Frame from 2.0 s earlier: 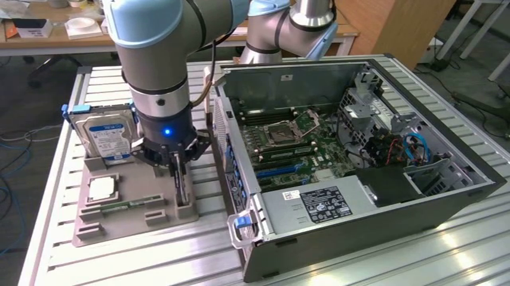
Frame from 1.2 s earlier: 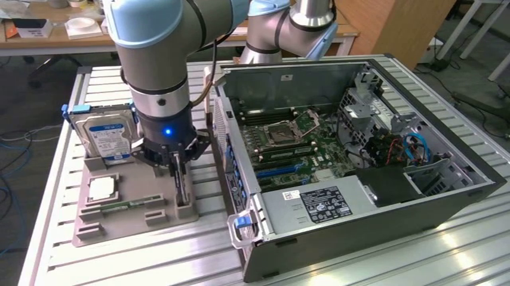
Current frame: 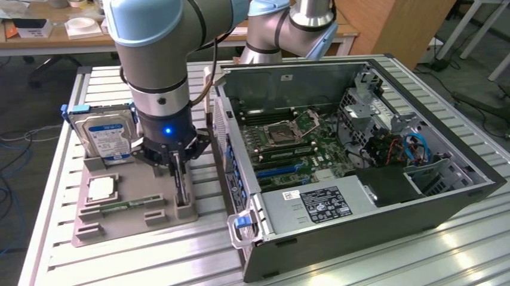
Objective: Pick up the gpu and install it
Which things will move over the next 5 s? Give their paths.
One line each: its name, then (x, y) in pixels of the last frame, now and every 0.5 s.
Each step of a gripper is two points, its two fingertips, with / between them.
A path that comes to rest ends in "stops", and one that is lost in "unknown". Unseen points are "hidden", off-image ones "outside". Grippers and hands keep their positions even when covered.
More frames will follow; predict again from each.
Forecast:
graphics card: (178, 170) (178, 169) (178, 168) (178, 166) (177, 165) (177, 164) (177, 163) stops
gripper: (183, 173)/(174, 174) (182, 172)/(174, 173) (182, 170)/(173, 172) (182, 168)/(173, 170) (182, 167)/(173, 169) (181, 166)/(173, 168) (181, 165)/(172, 167) stops

